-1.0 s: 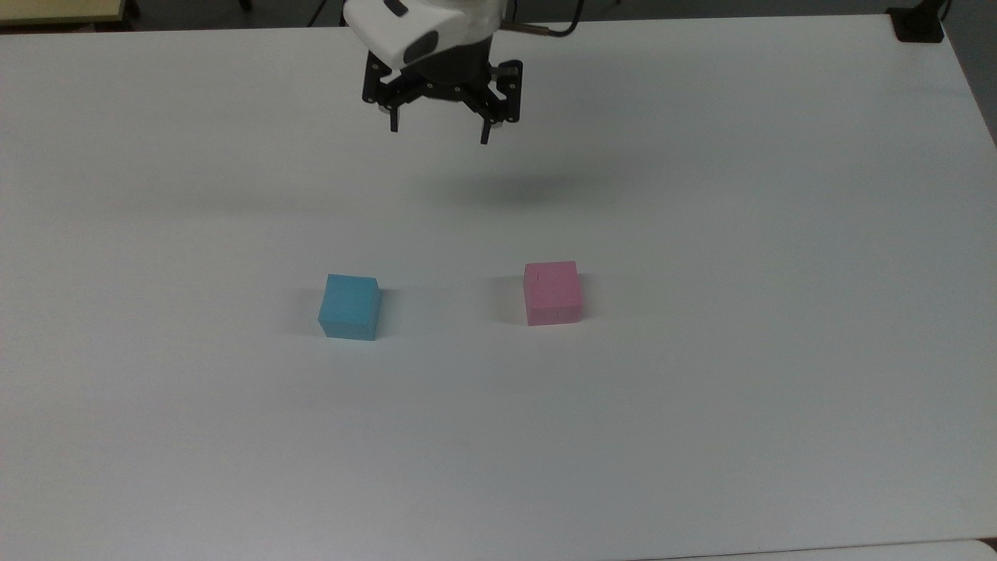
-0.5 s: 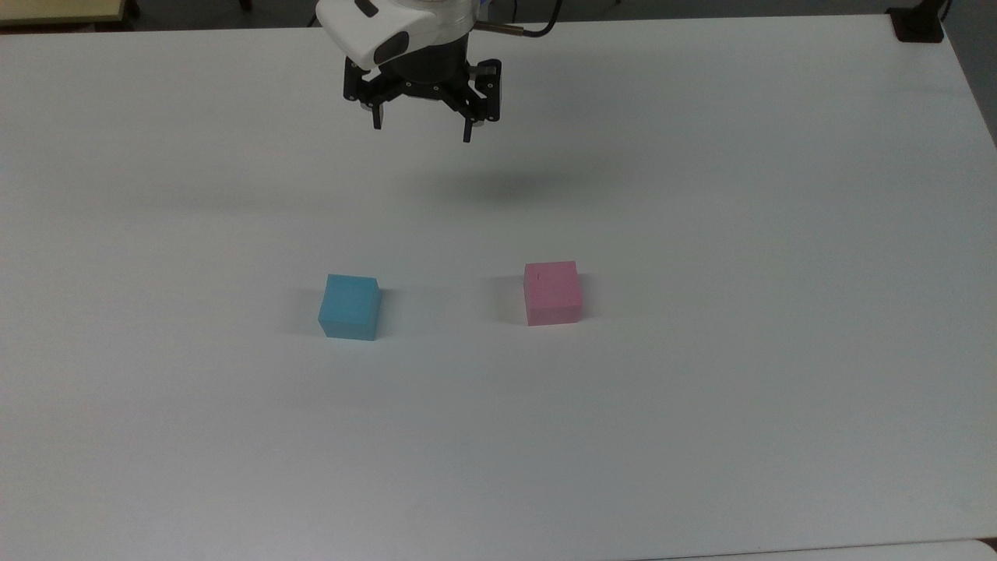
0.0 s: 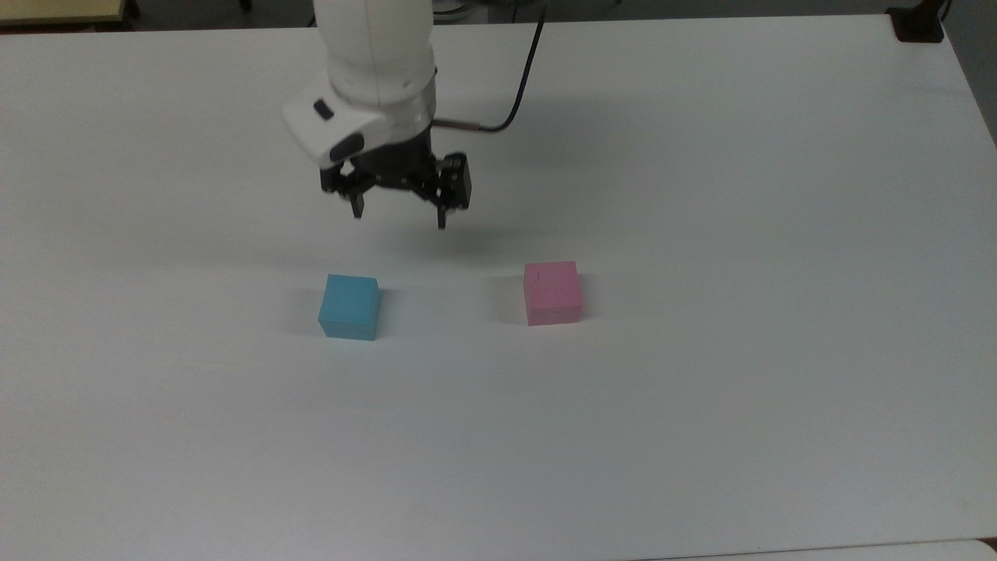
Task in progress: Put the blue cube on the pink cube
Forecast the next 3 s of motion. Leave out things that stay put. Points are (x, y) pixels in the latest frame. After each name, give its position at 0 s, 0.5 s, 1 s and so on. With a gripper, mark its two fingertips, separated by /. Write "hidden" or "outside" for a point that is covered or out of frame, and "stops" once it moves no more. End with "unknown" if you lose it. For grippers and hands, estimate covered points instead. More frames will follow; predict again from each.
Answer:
blue cube: (351, 307) (351, 307) (356, 310) (413, 305) (521, 283) (550, 275) (558, 273)
black two-finger gripper: (357, 217)/(441, 228) (320, 289)/(394, 302) (322, 309)/(383, 321) (387, 306)/(439, 314) (495, 287)/(548, 292) (523, 281)/(578, 284) (528, 268)/(608, 272)

